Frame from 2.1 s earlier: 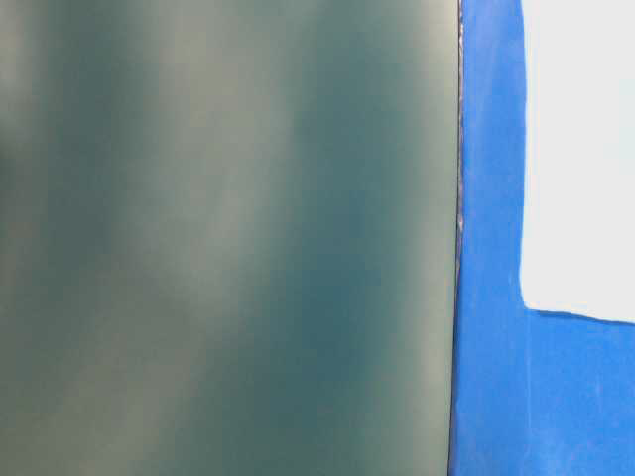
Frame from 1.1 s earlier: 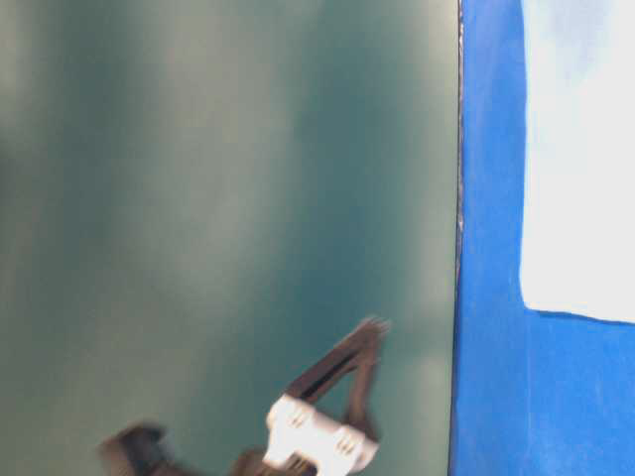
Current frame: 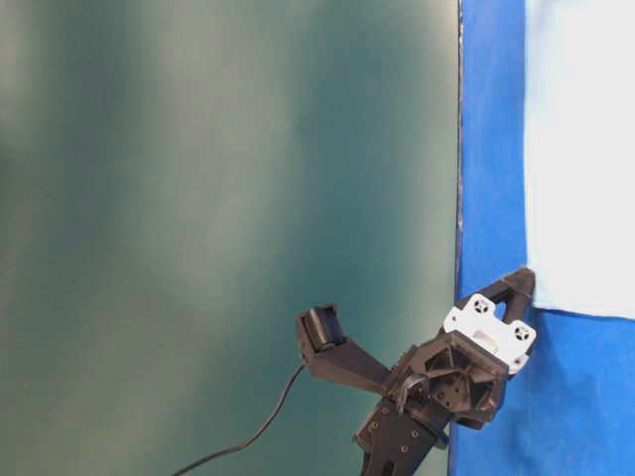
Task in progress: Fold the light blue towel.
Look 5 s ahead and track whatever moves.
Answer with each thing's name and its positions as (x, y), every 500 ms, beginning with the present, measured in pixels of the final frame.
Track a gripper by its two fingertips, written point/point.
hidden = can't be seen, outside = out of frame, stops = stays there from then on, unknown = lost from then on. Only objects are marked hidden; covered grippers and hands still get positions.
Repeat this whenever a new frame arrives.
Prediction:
light blue towel: (582, 157) (570, 156) (572, 158) (589, 161) (612, 159) (622, 159) (623, 162) (623, 162) (623, 161) (623, 159) (601, 163)
left gripper: (525, 269)/(532, 273) (498, 268)/(505, 272) (501, 270)/(511, 275) (540, 275)/(553, 283) (616, 287)/(619, 297) (633, 300)/(633, 311) (633, 301)/(633, 320) (608, 273)/(626, 311) (568, 271)/(612, 280) (615, 267)/(628, 272) (590, 264)/(593, 268)

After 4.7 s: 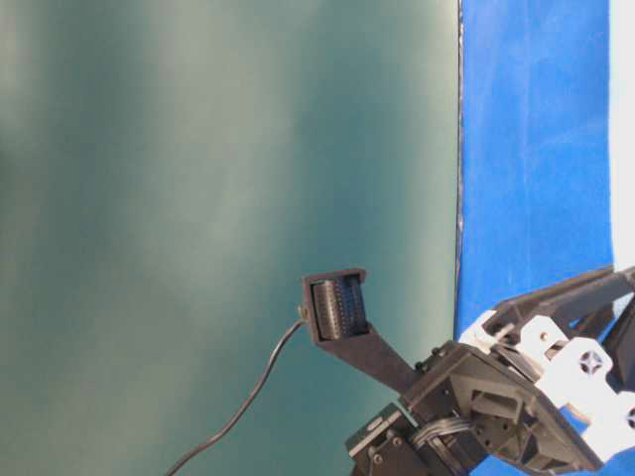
light blue towel: (623, 159) (587, 165) (551, 172) (528, 170) (517, 136) (511, 36) hidden hidden hidden (564, 111) (572, 121)
left gripper: (633, 266)/(633, 269) (561, 262)/(566, 268) (488, 259)/(496, 267) (446, 257)/(456, 266) (442, 190)/(452, 201) (400, 10)/(415, 21) (458, 5)/(475, 13) (516, 3)/(535, 6) (574, 0)/(596, 0) (633, 67)/(633, 76) (633, 121)/(633, 130)
right gripper: outside outside outside outside outside (355, 45)/(359, 40) (379, 60)/(384, 55) (404, 75)/(409, 70) (428, 91)/(434, 86) (447, 176)/(454, 170) (442, 176)/(449, 170)

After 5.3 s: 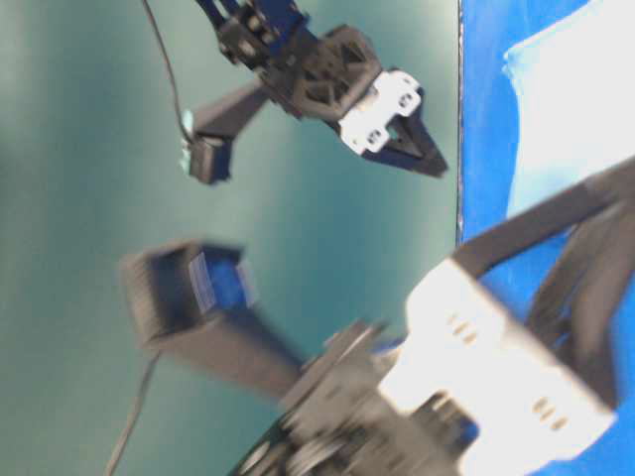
light blue towel: (576, 127) (576, 127) (576, 127) (576, 127) (576, 127) (577, 128) (578, 133) (576, 133) (557, 139) (535, 141) (539, 134)
left gripper: (633, 154)/(633, 164) (450, 280)/(467, 293) (387, 326)/(406, 350) (377, 299)/(397, 314) (393, 218)/(407, 227) (485, 192)/(496, 198) (530, 194)/(539, 199) (525, 200)/(534, 205) (483, 206)/(492, 211) (434, 203)/(443, 208) (467, 201)/(480, 208)
right gripper: (440, 176)/(446, 170) (379, 58)/(387, 52) outside outside outside (492, 64)/(500, 57) (533, 95)/(539, 88) (529, 91)/(535, 84) (479, 94)/(486, 88) (441, 89)/(448, 83) (443, 55)/(451, 48)

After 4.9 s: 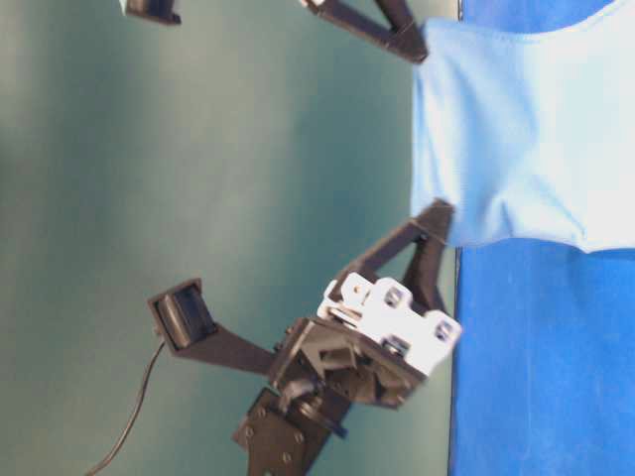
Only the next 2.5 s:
light blue towel: (529, 136) (586, 124) (600, 125) (600, 131) stops
left gripper: (440, 200)/(452, 207) (586, 202)/(599, 211) (631, 213)/(633, 221) (613, 227)/(633, 246) (477, 248)/(517, 266) (361, 360)/(390, 397)
right gripper: (419, 62)/(427, 56) (547, 21)/(558, 15) (621, 4)/(625, 1) outside outside outside

